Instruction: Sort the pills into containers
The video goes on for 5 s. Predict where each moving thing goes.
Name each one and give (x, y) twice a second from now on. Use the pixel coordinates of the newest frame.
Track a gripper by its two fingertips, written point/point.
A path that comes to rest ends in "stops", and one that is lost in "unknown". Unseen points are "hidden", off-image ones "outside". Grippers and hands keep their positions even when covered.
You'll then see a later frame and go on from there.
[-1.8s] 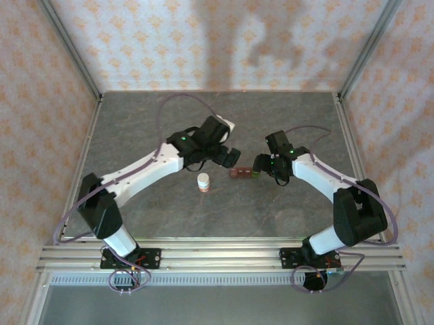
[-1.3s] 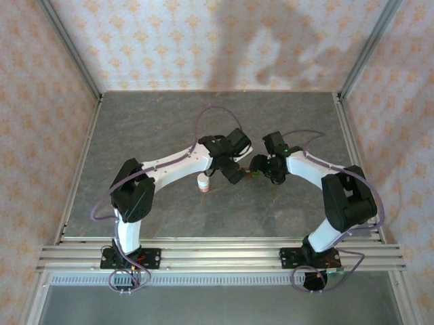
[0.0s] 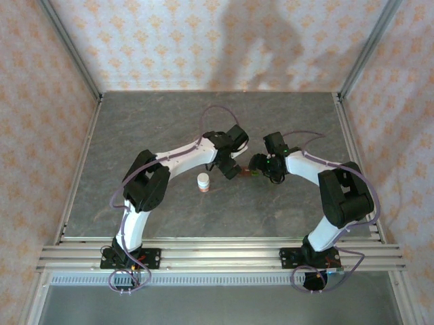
robot's left gripper: (216, 153)/(231, 171) (217, 148)/(232, 165) (215, 148)/(231, 163) (216, 143)/(234, 157) (213, 125)/(236, 133) (174, 139)/(198, 133) (146, 152)/(167, 141) (152, 165)/(170, 152) (155, 163)/(172, 151) (156, 163)/(173, 151) (159, 160)/(176, 148)
robot's right gripper: (253, 168)/(269, 175) (253, 168)/(269, 175) (253, 168)/(268, 175) (252, 165)/(268, 172) (252, 148)/(268, 156) (244, 155)/(261, 159) (213, 167)/(232, 165) (194, 176)/(212, 170) (197, 177)/(213, 172) (200, 179)/(212, 176) (201, 178)/(210, 175)

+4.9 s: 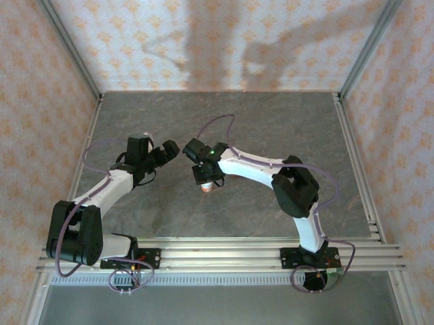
white pill bottle with orange label: (207, 183) (217, 161) (228, 145) (239, 133) (238, 135) (236, 141) (233, 146) (233, 146) (231, 140) (228, 134) (226, 131)
white bottle cap: hidden hidden hidden hidden hidden hidden (240, 141) (240, 141) (236, 133) (232, 127) (230, 124)
robot's left gripper: (159, 160)/(176, 148) (158, 155)/(175, 145) (183, 149)/(203, 151) (210, 139)/(227, 156) (223, 139)/(236, 156) (227, 138)/(238, 154) (229, 136)/(239, 150) (231, 139)/(239, 150) (232, 140)/(238, 147) (218, 129)/(225, 135) (222, 131)/(229, 137)
robot's right gripper: (201, 179)/(210, 176) (206, 160)/(215, 158) (232, 129)/(242, 130) (240, 123)/(248, 124) (237, 134)/(245, 136) (233, 134)/(240, 136) (231, 138)/(239, 141) (231, 137)/(238, 140) (229, 132)/(242, 139) (234, 111)/(248, 122) (227, 112)/(240, 123)

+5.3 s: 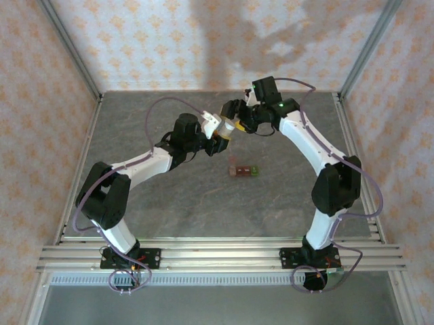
white pill bottle with orange label: (225, 131) (222, 128) (221, 124) (220, 123) (220, 124) (220, 124) (219, 123) (218, 122) (221, 125) stops
white bottle cap: (229, 124) (227, 122) (225, 117) (224, 115) (224, 118) (224, 118) (223, 117) (222, 115) (226, 119) stops
robot's left gripper: (223, 133)/(229, 139) (221, 132)/(227, 137) (222, 128)/(228, 133) (220, 125)/(226, 131) (220, 127)/(226, 132) (220, 129)/(226, 134) (224, 128)/(230, 132) (217, 125)/(223, 130) (220, 128)/(226, 134) stops
robot's right gripper: (222, 116)/(234, 125) (223, 119)/(229, 123) (222, 113)/(232, 118) (229, 111)/(241, 121) (222, 112)/(233, 121) (221, 118)/(227, 122) (224, 115)/(230, 118) (235, 103)/(245, 113) (223, 110)/(234, 120) (224, 114)/(229, 120) (224, 116)/(230, 118)

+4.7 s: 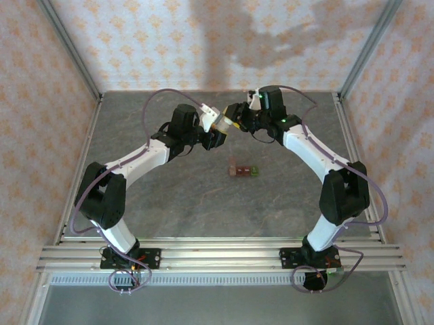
robot's left gripper: (220, 129)/(226, 134) (225, 130)/(230, 135) (224, 129)/(229, 134) (224, 129)/(229, 134) (224, 129)/(229, 134) (224, 129)/(229, 134) (230, 128)/(235, 134) (230, 129)/(234, 134) (218, 123)/(225, 128) (222, 128)/(228, 135) (222, 130)/(228, 136)
robot's right gripper: (224, 115)/(229, 119) (226, 113)/(234, 116) (234, 109)/(243, 117) (224, 115)/(234, 123) (222, 115)/(230, 121) (224, 114)/(229, 118) (228, 115)/(232, 116) (228, 116)/(235, 117) (237, 109)/(246, 120) (227, 112)/(237, 122) (224, 114)/(232, 122)

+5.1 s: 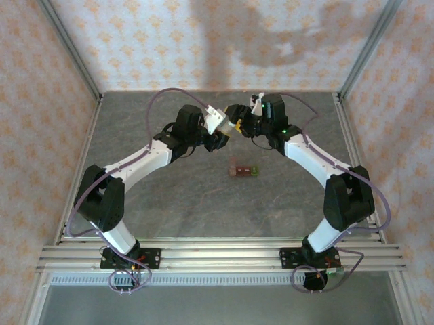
white pill bottle with orange label: (224, 127) (225, 128) (224, 126) (222, 124) (221, 123) (223, 125) (224, 128) (223, 130) (218, 136) (215, 145) (217, 154)
robot's left gripper: (222, 129)/(228, 136) (222, 130)/(229, 137) (226, 130)/(232, 135) (222, 127)/(228, 132) (220, 128)/(227, 135) (221, 128)/(227, 135) (221, 130)/(227, 136) (223, 132)/(228, 137) (214, 138)/(220, 143) (216, 149)/(222, 154) (216, 158)/(223, 163)
robot's right gripper: (224, 114)/(232, 122) (225, 117)/(230, 122) (226, 114)/(230, 116) (233, 118)/(242, 123) (229, 115)/(239, 125) (224, 116)/(231, 124) (226, 118)/(230, 121) (236, 116)/(240, 117) (264, 152)/(271, 155) (282, 167)/(289, 171) (277, 166)/(291, 174)

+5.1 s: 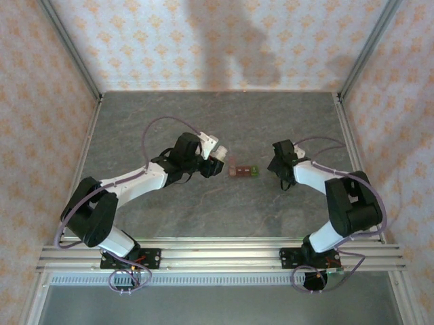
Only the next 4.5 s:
white pill bottle with orange label: (218, 156) (218, 165) (222, 170) (224, 171) (225, 169) (225, 169) stops
robot's left gripper: (216, 159)/(223, 163) (214, 168)/(221, 173) (217, 174)/(224, 180) (219, 173)/(225, 179) (219, 174)/(225, 180) (218, 174)/(223, 180) (218, 175)/(224, 181) (217, 172)/(222, 179) stops
robot's right gripper: (276, 166)/(290, 174) (263, 152)/(278, 159) (252, 161)/(267, 166) (251, 163)/(266, 167) (251, 166)/(265, 171) stops

